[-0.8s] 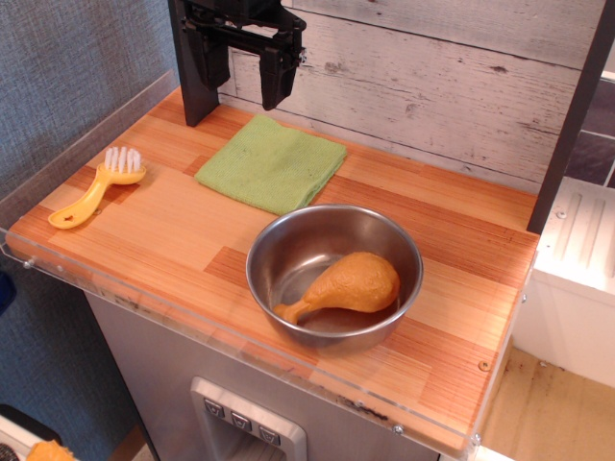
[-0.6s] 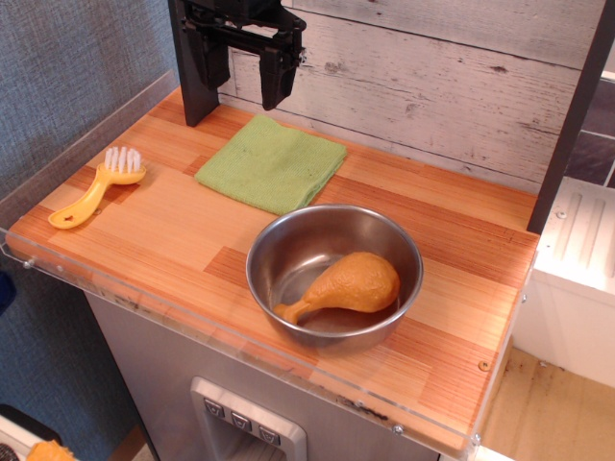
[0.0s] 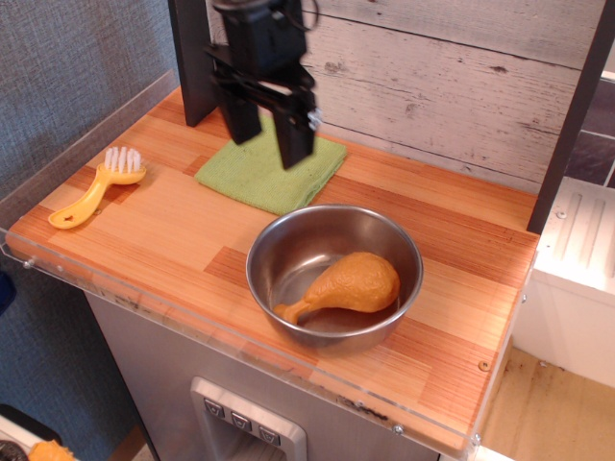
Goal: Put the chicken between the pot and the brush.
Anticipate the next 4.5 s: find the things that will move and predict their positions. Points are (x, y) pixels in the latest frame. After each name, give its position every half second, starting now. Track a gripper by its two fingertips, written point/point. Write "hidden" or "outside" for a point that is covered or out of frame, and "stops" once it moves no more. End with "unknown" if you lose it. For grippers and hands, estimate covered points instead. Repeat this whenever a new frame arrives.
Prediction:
orange toy chicken drumstick: (346, 286) (346, 287) (348, 289) (350, 291) (332, 280) (286, 246) (239, 213) (201, 192) (197, 221) (196, 232)
stainless steel pot: (334, 277) (335, 277) (335, 279) (336, 280) (339, 282) (347, 285) (355, 288) (361, 290) stops
black robot gripper: (247, 138)/(295, 163) (283, 212)/(322, 251) (289, 247)/(324, 284) (296, 283)/(326, 317) (282, 293)/(308, 323) (237, 263)/(263, 287) (192, 233)/(217, 251) (155, 215)/(181, 229) (153, 244)/(185, 257) (145, 222)/(199, 244)

